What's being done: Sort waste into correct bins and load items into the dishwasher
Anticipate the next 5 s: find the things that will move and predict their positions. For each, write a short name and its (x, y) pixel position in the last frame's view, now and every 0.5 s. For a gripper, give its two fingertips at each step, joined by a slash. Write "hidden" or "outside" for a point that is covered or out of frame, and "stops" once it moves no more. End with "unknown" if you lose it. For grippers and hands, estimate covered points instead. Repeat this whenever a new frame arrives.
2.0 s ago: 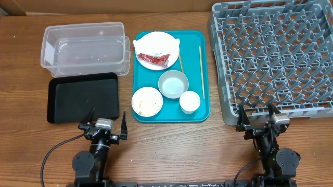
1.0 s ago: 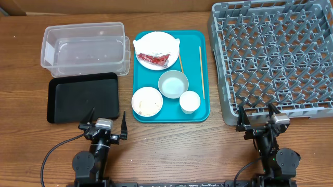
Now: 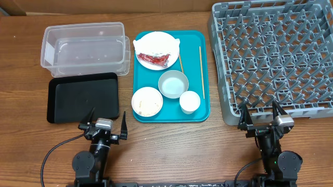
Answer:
white paper napkin: (157, 46) (157, 46) (157, 46) (157, 46) (157, 46) (157, 46) (157, 47) (143, 46) (108, 43) (82, 42) (88, 50)
red wrapper: (154, 59) (154, 59) (154, 59) (154, 59) (154, 59) (154, 59) (155, 60) (146, 59) (121, 56) (101, 55) (99, 64)
robot's left gripper: (96, 107)/(124, 112) (98, 106)/(127, 112) (97, 94)/(127, 104) (109, 58)/(137, 67) (150, 29)/(173, 38) (146, 52)/(168, 47) (149, 57)/(161, 53) (153, 53)/(153, 53) (107, 41)/(107, 41) (92, 58)/(102, 43) (82, 42)/(106, 26)
robot's right gripper: (245, 103)/(273, 100) (246, 102)/(275, 99) (251, 99)/(284, 93) (254, 79)/(286, 76) (240, 72)/(266, 69) (235, 74)/(260, 72) (235, 74)/(260, 72) (235, 74)/(260, 72) (235, 74)/(260, 72) (235, 73)/(260, 71) (233, 74)/(257, 71)

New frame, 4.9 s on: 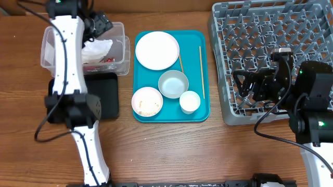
small pale pink bowl: (147, 102) (147, 102) (147, 102) (147, 102) (147, 102) (136, 101) (111, 98) (99, 99) (95, 90) (87, 84) (95, 85)
rice: (148, 105) (148, 105) (148, 105) (148, 105) (147, 105) (136, 105) (110, 102) (96, 104) (96, 105) (94, 103) (91, 102)
robot's left gripper: (87, 46)/(108, 30) (101, 45)/(130, 38) (146, 91)/(166, 97) (155, 106)/(163, 111) (159, 110)/(160, 111) (156, 112)/(156, 112) (128, 88)/(128, 88) (105, 95)/(105, 95) (92, 81)/(92, 81) (77, 79)/(77, 79) (88, 78)/(88, 78)

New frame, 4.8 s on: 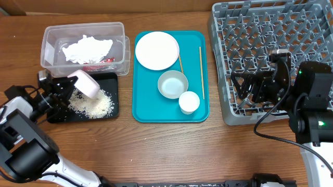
small pale pink bowl: (84, 84) (116, 88) (143, 96) (147, 98) stops
white cup: (189, 102) (189, 102) (189, 102) (189, 102) (189, 102) (189, 101) (189, 99) (186, 79) (184, 66) (185, 64) (186, 64)
robot's left gripper: (79, 77)/(79, 77) (121, 82)/(121, 82) (156, 99)/(156, 99) (153, 99)/(163, 102) (174, 83)/(188, 94) (180, 92)/(188, 100) (182, 98)/(182, 98) (176, 71)/(177, 71) (179, 63)/(179, 63) (180, 62)/(180, 62) (179, 61)/(180, 59)
robot's right gripper: (232, 76)/(256, 73) (232, 76)/(256, 73) (232, 76)/(255, 74) (232, 76)/(255, 74) (232, 76)/(255, 74) (232, 76)/(255, 74) (232, 77)/(255, 75) (225, 71)/(245, 71) (194, 70)/(199, 60) (189, 71)/(191, 62) (191, 69)/(193, 62)

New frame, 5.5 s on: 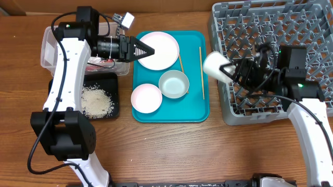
white cup: (219, 67) (247, 92) (244, 103) (242, 105) (242, 105) (242, 105) (242, 105) (242, 105) (242, 105) (242, 105) hidden
light grey bowl: (173, 84) (173, 84) (173, 84) (173, 84) (173, 84) hidden hidden hidden hidden (240, 19) (229, 30)
wooden chopstick: (182, 68) (182, 68) (182, 68) (182, 68) (182, 68) (185, 67) (188, 66) (192, 65) stops
robot's left gripper: (151, 53)/(154, 51) (148, 67)/(156, 69) (146, 68)/(156, 70) (143, 64)/(152, 65) (107, 51)/(135, 47) stops
robot's right gripper: (222, 70)/(231, 75) (250, 90)/(266, 98) (240, 93)/(261, 101) (221, 62)/(239, 67) (187, 79)/(199, 80) (193, 85)/(193, 85) (224, 47)/(224, 47) (263, 5)/(264, 5) (257, 18)/(257, 18) (245, 21)/(247, 21) (219, 35)/(239, 28)

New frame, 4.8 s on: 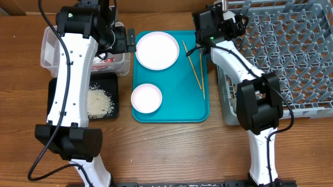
small pale pink bowl: (147, 98) (147, 98) (147, 98) (147, 100) (197, 73) (257, 41) (254, 48) (244, 55) (238, 62) hidden (235, 70)
light grey bowl: (229, 25) (230, 37) stops
robot's right gripper: (229, 26)/(248, 21) (186, 50)/(209, 42) (162, 83)/(177, 84) (162, 104)/(163, 104) (210, 73)/(210, 73) (282, 47)/(282, 47) (261, 56)/(261, 56) (252, 60)/(253, 60) (212, 55)/(236, 53) (174, 37)/(189, 41) (175, 55)/(184, 59)

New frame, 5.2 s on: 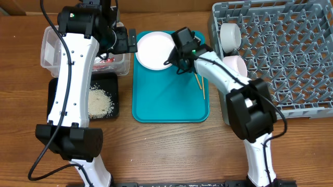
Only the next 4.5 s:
pale pink plate: (157, 50) (157, 60) (175, 48) (226, 19) (280, 15) (269, 29) (263, 42) stops
robot's right gripper: (174, 59)/(181, 62) (176, 67)/(180, 69) (187, 73)/(187, 73) (284, 18)/(284, 18) (305, 25)/(305, 25) (286, 36)/(286, 36) (261, 38)/(284, 42) (233, 18)/(257, 23) (185, 55)/(202, 53) (190, 77)/(200, 74)

